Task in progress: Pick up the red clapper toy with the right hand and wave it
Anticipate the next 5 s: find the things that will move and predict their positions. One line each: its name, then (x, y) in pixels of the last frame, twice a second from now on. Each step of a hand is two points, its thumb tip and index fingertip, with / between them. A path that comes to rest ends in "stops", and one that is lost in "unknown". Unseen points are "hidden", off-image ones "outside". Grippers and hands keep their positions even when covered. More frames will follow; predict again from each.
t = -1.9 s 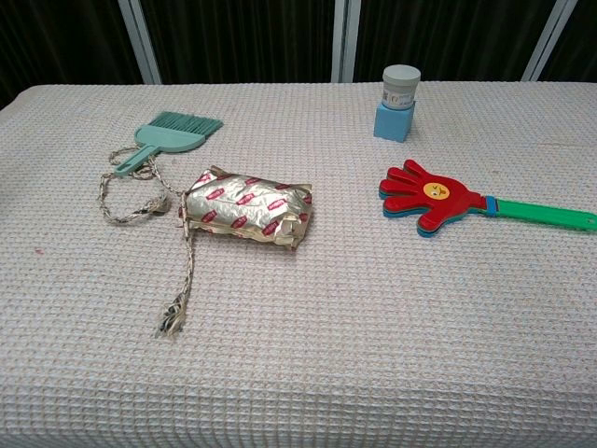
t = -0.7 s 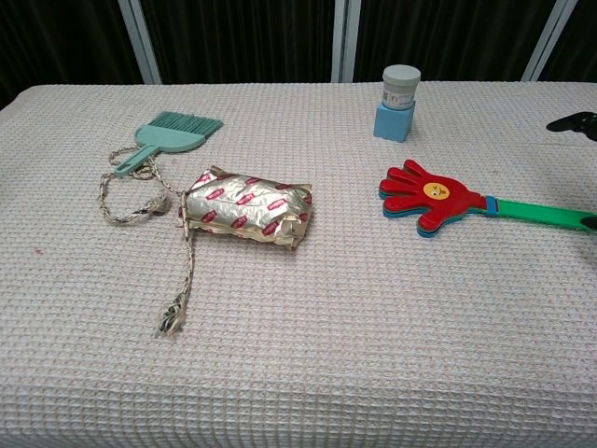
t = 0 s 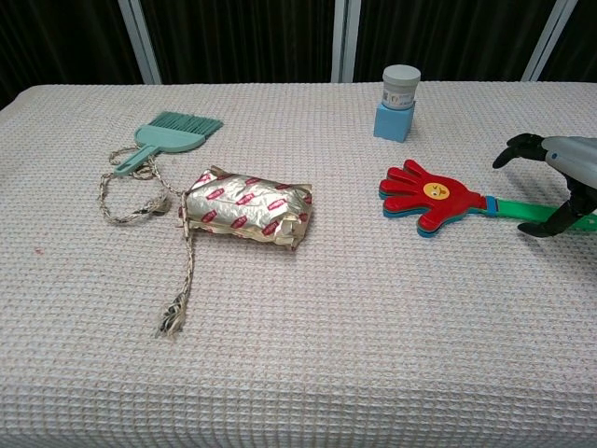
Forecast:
red hand-shaped clapper toy with green handle: (463, 202) (463, 202) (463, 201) (463, 201) (463, 201) (465, 195) (465, 180) (457, 160) (446, 107) hidden (459, 107)
right five-fingered robot hand: (519, 227)/(493, 166) (512, 227)/(497, 189) (516, 221)/(503, 191) (513, 219)/(502, 194) (511, 218)/(503, 196) (514, 209)/(507, 189) (517, 191)/(511, 172) (513, 168)/(510, 150) (513, 128)/(511, 112) outside (543, 89)/(540, 72)

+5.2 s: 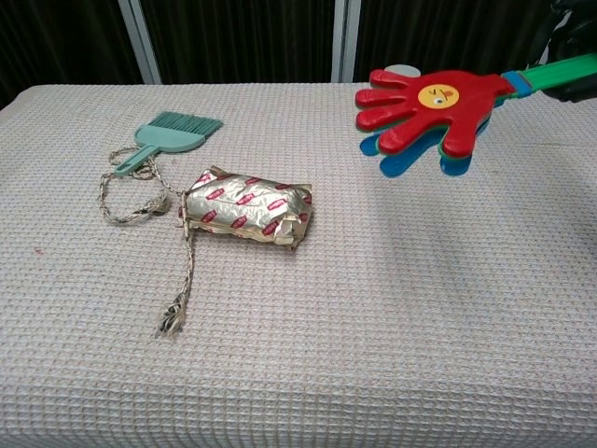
red hand-shaped clapper toy with green handle: (459, 107) (479, 23) hidden (479, 79) (483, 17) hidden (472, 145) (473, 64) (468, 94) (460, 136) (457, 197)
right five-fingered robot hand: (543, 89)/(540, 72) (545, 54)/(543, 39) outside (553, 81)/(551, 64) (554, 40)/(556, 22) (554, 37)/(559, 18) (545, 123)/(535, 106) (543, 67)/(542, 49) (539, 91)/(536, 73) (524, 139)/(522, 124) (526, 192)/(515, 163)

